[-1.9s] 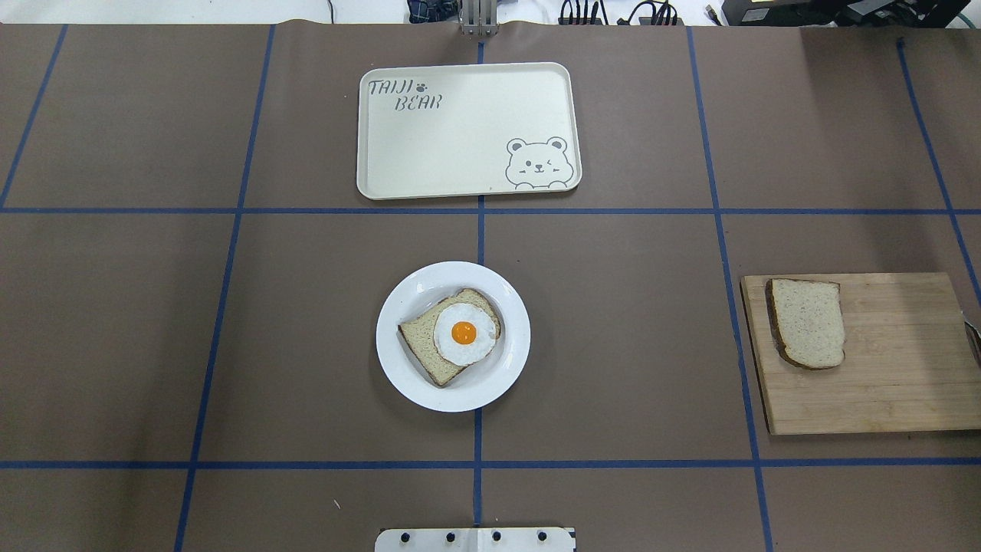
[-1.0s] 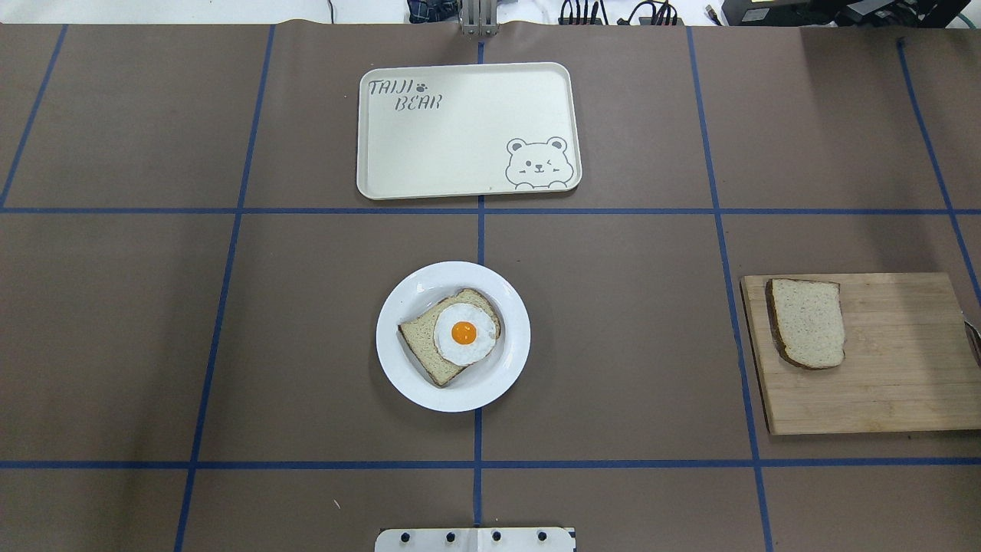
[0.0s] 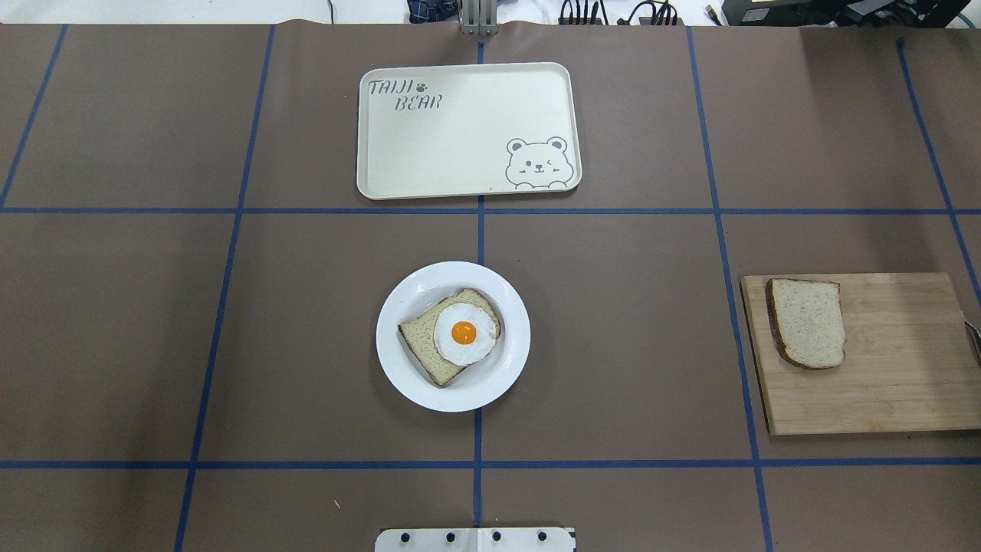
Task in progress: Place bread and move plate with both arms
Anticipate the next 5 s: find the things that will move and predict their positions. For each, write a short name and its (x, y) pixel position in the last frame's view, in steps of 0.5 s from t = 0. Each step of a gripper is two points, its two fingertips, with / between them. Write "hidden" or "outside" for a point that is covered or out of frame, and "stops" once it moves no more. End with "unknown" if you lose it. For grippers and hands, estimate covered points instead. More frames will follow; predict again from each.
robot's right gripper: outside outside outside (958, 181)/outside (869, 204)/(921, 212) (818, 267)/(862, 277) (817, 298)/(860, 306) (812, 310)/(854, 316) (819, 317)/(850, 322) (819, 320)/(851, 324) (826, 324)/(836, 326)

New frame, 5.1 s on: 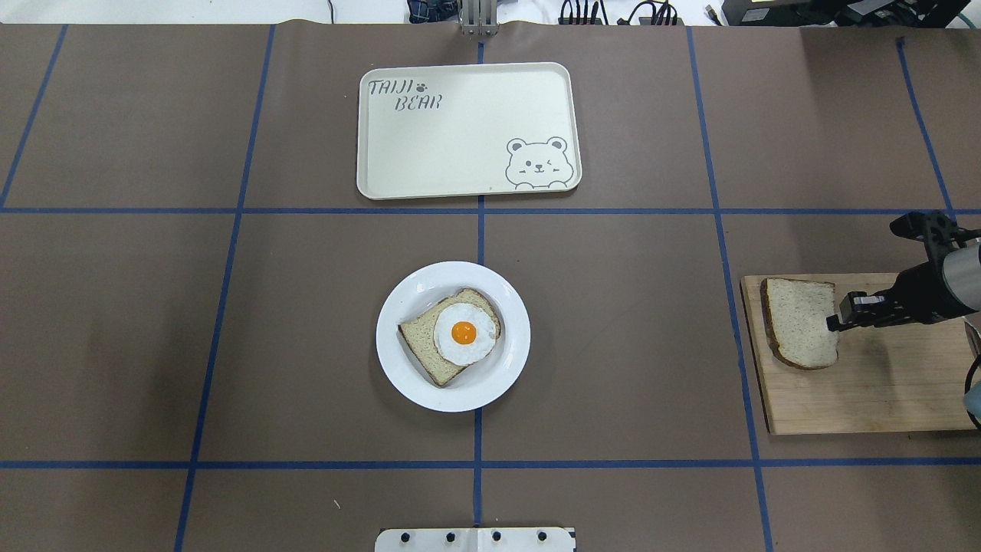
plain bread slice: (799, 322) (794, 314) (776, 268) (672, 222) (542, 248) (515, 285) (489, 322) (474, 343) stops
robot's left gripper: outside outside outside (86, 179)/(133, 155) (191, 183)/(236, 152) (213, 181)/(257, 148) (213, 181)/(257, 149) (216, 184)/(260, 152) (286, 234)/(331, 207) (343, 274)/(382, 246) (364, 307)/(399, 283)
robot's right gripper: (828, 325)/(833, 325) (827, 318)/(829, 319) (815, 263)/(816, 264) (712, 205)/(713, 206) (555, 250)/(556, 251) (476, 317)/(477, 317) (465, 336)/(466, 336) (461, 322)/(464, 323) (477, 271)/(525, 291) (556, 205)/(612, 232) (587, 197)/(644, 219)

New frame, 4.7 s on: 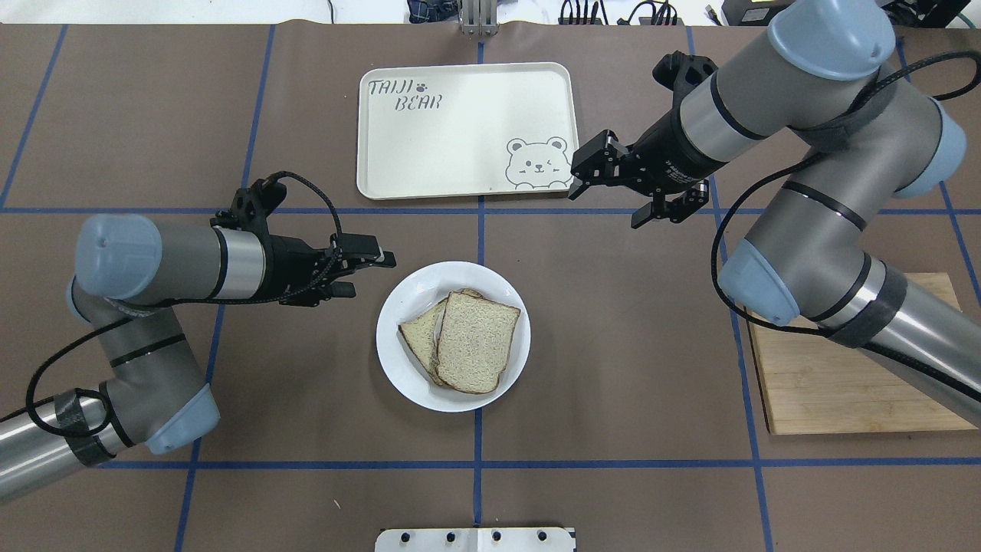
plain bread slice: (477, 342) (477, 342) (477, 342) (477, 342) (477, 342) (477, 342) (482, 341) (491, 339) (512, 333) (505, 228) (480, 164)
white round plate: (454, 336) (454, 336) (454, 336) (454, 336) (454, 336) (454, 336) (458, 335) (466, 333) (484, 328) (479, 234) (457, 174)
bread slice with egg topping: (449, 336) (449, 336) (449, 336) (449, 336) (449, 336) (449, 336) (453, 335) (461, 334) (477, 331) (474, 238) (456, 178)
fried egg: (464, 333) (464, 333) (464, 333) (464, 333) (464, 333) (464, 333) (469, 332) (477, 330) (496, 326) (490, 229) (468, 168)
robot's left gripper: (355, 288)/(392, 261) (365, 313)/(400, 290) (376, 327)/(404, 310) (373, 338)/(399, 323) (377, 348)/(404, 333) (385, 356)/(409, 343) (398, 353)/(408, 348) (410, 350)/(412, 349) (429, 344)/(430, 342) (445, 263)/(446, 261) (409, 193)/(410, 191)
robot's right gripper: (572, 197)/(629, 223) (589, 197)/(646, 220) (593, 197)/(651, 219) (595, 198)/(652, 219) (594, 201)/(651, 222) (595, 202)/(652, 223) (597, 202)/(654, 223) (599, 198)/(656, 219) (611, 191)/(667, 212) (624, 183)/(680, 204) (630, 180)/(686, 200)

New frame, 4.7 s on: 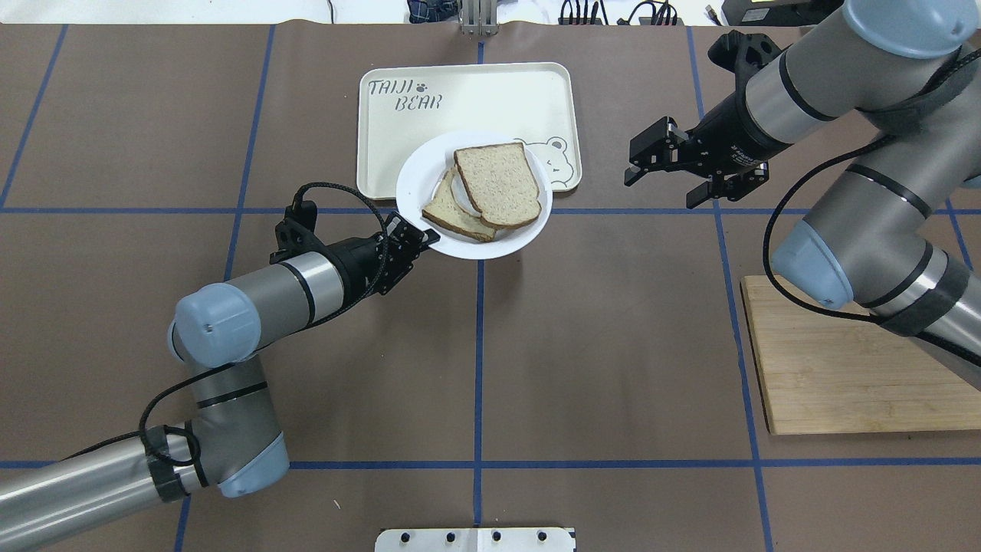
plain bread slice: (498, 184) (471, 154) (445, 124) (427, 103) (437, 107) stops
white round plate: (474, 193) (449, 165) (423, 136) (408, 118) (420, 127) stops
bread slice with egg topping: (471, 198) (448, 169) (426, 140) (412, 121) (423, 130) stops
fried egg: (484, 187) (459, 158) (434, 129) (419, 110) (429, 120) stops
robot's left gripper: (435, 238)/(436, 236) (398, 170)/(399, 168) (388, 158)/(388, 156) (401, 158)/(401, 155) (403, 192)/(409, 171) (335, 216)/(359, 173) (154, 174)/(196, 141) outside outside outside outside
robot's right gripper: (627, 182)/(684, 202) (631, 179)/(687, 199) (631, 179)/(688, 200) (633, 177)/(690, 198) (635, 174)/(692, 194) (674, 176)/(731, 190) (771, 164)/(831, 167) (917, 151)/outside outside outside outside

